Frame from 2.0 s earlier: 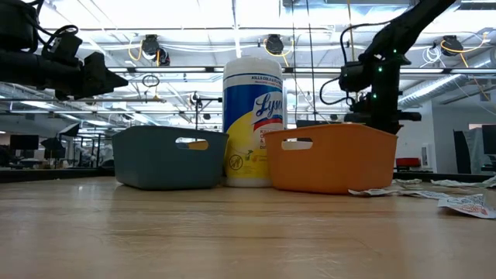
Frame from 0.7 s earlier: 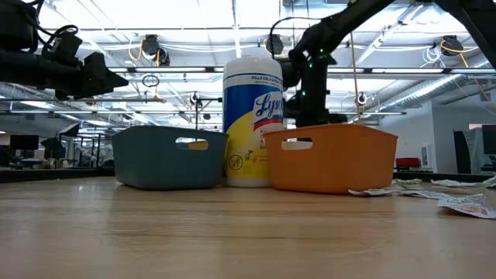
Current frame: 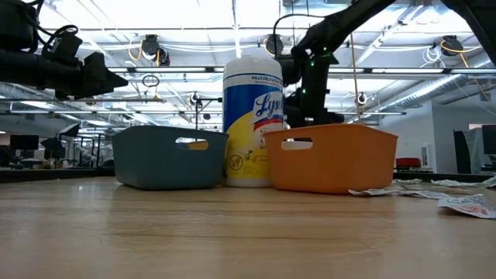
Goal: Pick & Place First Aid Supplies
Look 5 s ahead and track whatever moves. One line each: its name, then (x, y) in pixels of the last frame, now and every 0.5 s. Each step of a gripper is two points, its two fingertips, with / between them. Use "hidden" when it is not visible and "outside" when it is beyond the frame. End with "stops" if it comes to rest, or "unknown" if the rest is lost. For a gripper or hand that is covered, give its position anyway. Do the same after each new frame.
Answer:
robot's right gripper: (301, 145)/(314, 144) (314, 125)/(326, 125) (345, 123)/(358, 123) (361, 140)/(374, 139) (374, 166)/(387, 165) (375, 171)/(385, 170) (378, 171)/(378, 171) (380, 136)/(380, 136) (333, 125)/(333, 125) (310, 147)/(310, 147) (302, 152)/(307, 151)

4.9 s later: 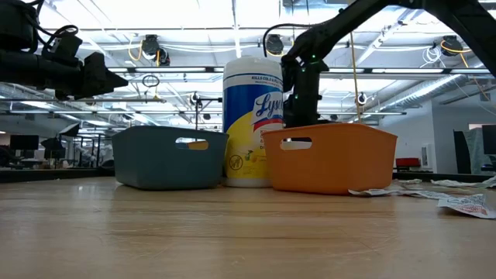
white bandage packet: (406, 181) (406, 181) (406, 181) (406, 181) (406, 181) (400, 179) (394, 150) (367, 128) (341, 121) hidden hidden
robot's right gripper: (302, 152)/(305, 152) (309, 128)/(320, 128) (352, 122)/(365, 122) (384, 130)/(400, 128) (394, 159)/(410, 156) (394, 172)/(403, 171) (397, 149)/(397, 149) (382, 120)/(382, 120) (327, 123)/(327, 123) (307, 144)/(307, 144) (298, 151)/(302, 151)

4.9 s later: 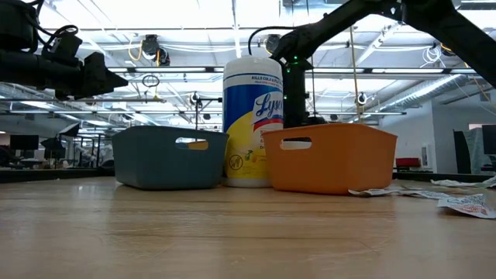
white bandage packet: (409, 188) (409, 188) (409, 188) (409, 188) (409, 188) (409, 188) (423, 185) (433, 137) (428, 102) (357, 115) (308, 131)
robot's right gripper: (299, 151)/(301, 151) (294, 143)/(306, 141) (317, 120)/(328, 119) (369, 117)/(382, 118) (415, 118)/(426, 119) (433, 163)/(441, 160) (435, 182)/(441, 180) (466, 152)/(466, 152) (448, 91)/(448, 91) (365, 111)/(365, 111) (316, 124)/(316, 124)

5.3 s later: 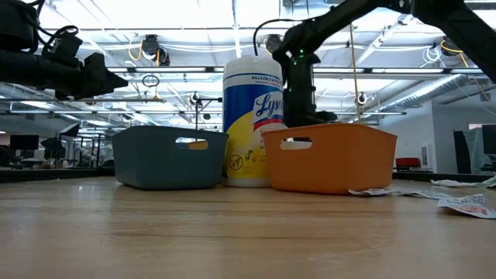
white bandage packet: (452, 184) (452, 184) (452, 184) (452, 184) (452, 184) (452, 184) (452, 184) (441, 180) (422, 147) (406, 121) (344, 118)
robot's right gripper: (306, 146)/(306, 146) (299, 154)/(304, 154) (298, 141)/(315, 141) (317, 129)/(334, 129) (380, 134)/(400, 132) (434, 145)/(458, 139) (440, 170)/(465, 165) (436, 174)/(440, 173) (422, 144)/(422, 144) (417, 111)/(417, 111) (348, 112)/(348, 112)

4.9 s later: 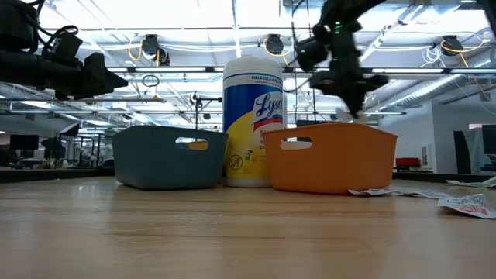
white bandage packet: (351, 117) (315, 120) hidden hidden hidden hidden hidden hidden hidden hidden hidden
white bandage packet: (475, 183) (475, 183) (475, 183) (475, 183) (475, 183) (475, 183) (475, 183) (475, 183) (473, 183) (461, 180) (439, 168)
robot's right gripper: (360, 112)/(360, 112) (323, 118)/(323, 118) (322, 151)/(322, 151) (309, 152)/(319, 151) (310, 130)/(324, 129) (349, 132)/(364, 129) (427, 136)/(442, 129) (446, 157)/(463, 149) (454, 174)/(473, 169) (450, 174)/(455, 173) (442, 164)/(442, 164)

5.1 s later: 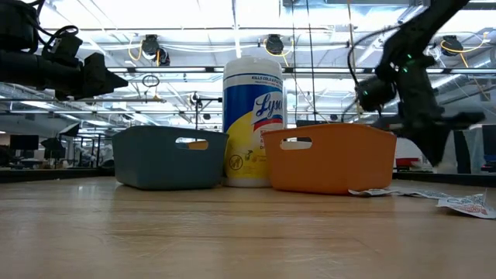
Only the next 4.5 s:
white bandage packet: (435, 165) (410, 121) (339, 121) (310, 136) hidden hidden hidden hidden hidden hidden
robot's right gripper: (435, 154)/(435, 154) (410, 113)/(410, 113) (345, 116)/(345, 116) (315, 137)/(315, 137) (309, 156)/(311, 155) (302, 136)/(315, 135) (339, 131)/(356, 130) (400, 127)/(423, 123) (466, 138)/outside (494, 180)/outside

